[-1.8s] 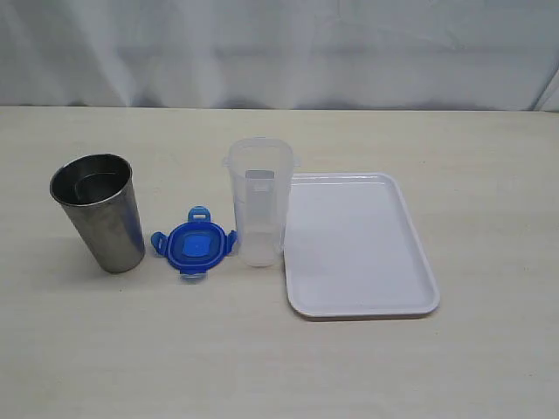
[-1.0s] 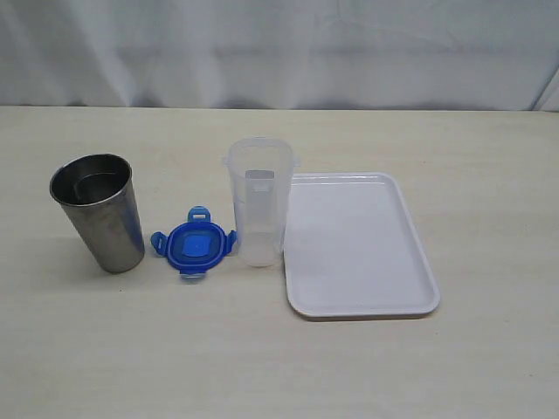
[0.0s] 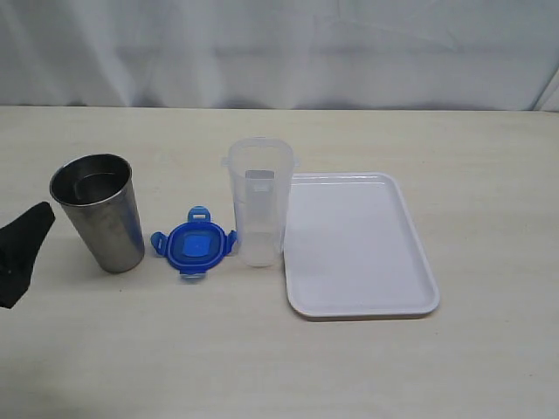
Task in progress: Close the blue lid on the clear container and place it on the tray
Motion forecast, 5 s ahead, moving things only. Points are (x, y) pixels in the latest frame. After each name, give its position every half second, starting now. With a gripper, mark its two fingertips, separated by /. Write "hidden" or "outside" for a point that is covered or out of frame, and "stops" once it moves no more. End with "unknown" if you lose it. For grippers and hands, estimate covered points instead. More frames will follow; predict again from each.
stainless steel cup: (100, 211) (100, 211) (100, 211) (100, 211) (100, 211) (100, 211) (100, 211) (99, 210) (97, 207) (96, 207) (97, 196)
robot's left gripper: outside/(40, 206) (3, 216)/(74, 239) (34, 216)/(99, 241) (64, 218)/(121, 242) (82, 216)/(135, 240) (89, 210)/(140, 232) (89, 203)/(141, 224) (91, 194)/(143, 214) (91, 191)/(143, 211) (95, 192)/(139, 210) (96, 192)/(140, 211)

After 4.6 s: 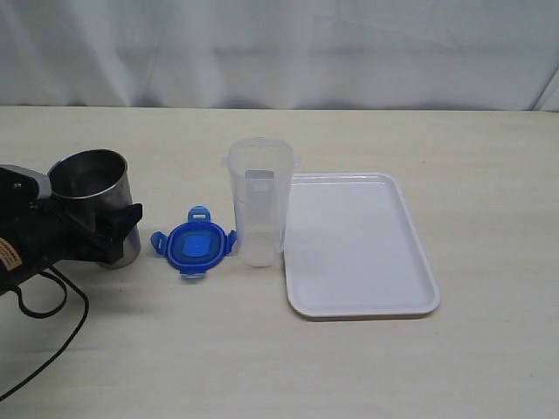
stainless steel cup: (96, 207) (97, 193) (98, 179) (100, 159) (116, 129) (148, 115) (155, 112) (159, 107) (164, 96) (175, 96) (187, 103)
robot's left gripper: (95, 192)/(140, 210) (97, 192)/(141, 212) (95, 170)/(140, 190) (101, 145)/(144, 160) (107, 108)/(151, 123) (151, 100)/(193, 120) (160, 101)/(201, 122) (159, 95)/(201, 115) (157, 76)/(200, 95) (181, 81)/(223, 102) (190, 91)/(229, 116)

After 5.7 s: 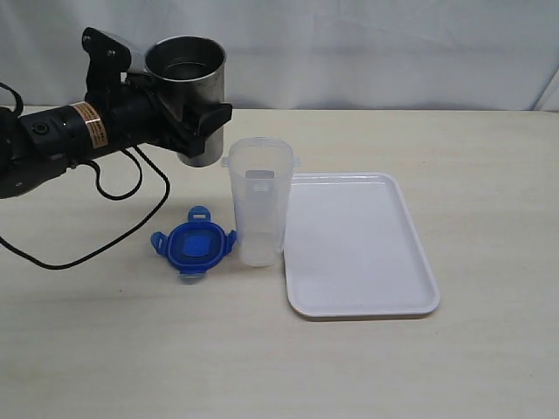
stainless steel cup: (190, 99) (194, 99) (199, 99) (200, 98) (201, 96) (203, 94) (204, 92) (206, 89) stops
robot's left gripper: (194, 84)/(233, 110) (198, 80)/(238, 106) (202, 84)/(241, 114) (203, 82)/(240, 116) (204, 79)/(240, 118) (205, 76)/(239, 121) (207, 72)/(240, 120) (208, 70)/(239, 121) (207, 66)/(237, 120) stops

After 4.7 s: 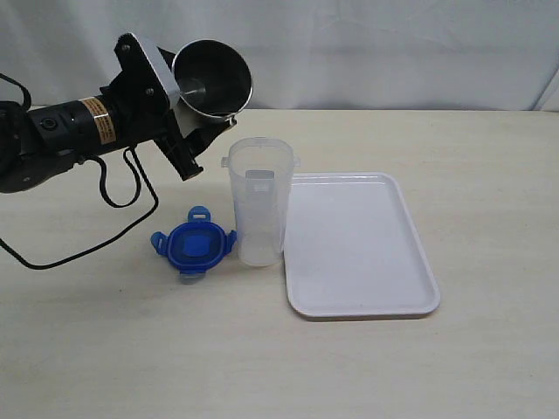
stainless steel cup: (207, 89) (204, 86) (206, 86) (207, 86) (207, 86) (207, 86) (207, 86) (208, 86) (208, 86) (190, 76) (135, 68)
robot's left gripper: (207, 66)/(235, 121) (205, 63)/(234, 118) (205, 62)/(233, 119) (205, 61)/(232, 118) (205, 61)/(232, 119) (206, 61)/(232, 119) (206, 60)/(231, 119) (206, 60)/(231, 119) (206, 60)/(231, 119) (198, 64)/(232, 112) (121, 41)/(170, 56)

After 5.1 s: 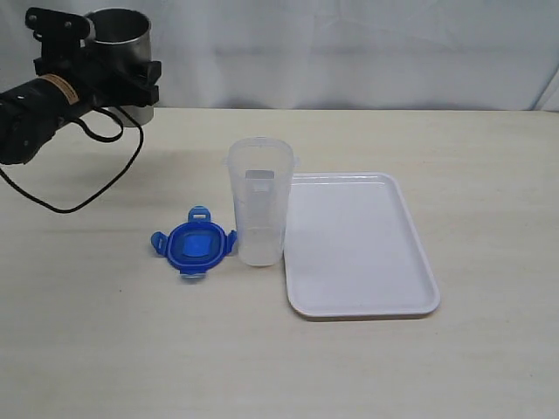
stainless steel cup: (122, 66) (132, 87) (140, 92) (148, 100) (161, 102) (163, 103) (166, 104) (171, 106) stops
robot's left gripper: (116, 51)/(164, 64) (126, 74)/(169, 83) (133, 77)/(174, 84) (142, 89)/(180, 92) (156, 91)/(193, 101) (158, 91)/(195, 101) (163, 93)/(200, 104) (170, 95)/(206, 107) (173, 96)/(215, 109) stops

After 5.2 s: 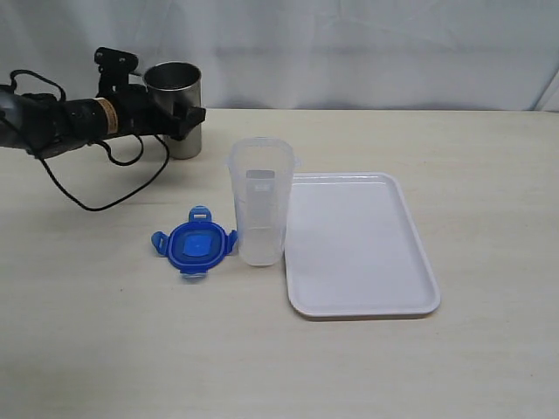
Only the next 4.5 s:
robot's left gripper: (165, 99)/(207, 115) (155, 117)/(194, 134) (109, 118)/(153, 134) (57, 98)/(116, 115) outside/(33, 79) outside outside/(33, 167) outside/(43, 199) outside/(63, 220) (9, 214)/(54, 218)

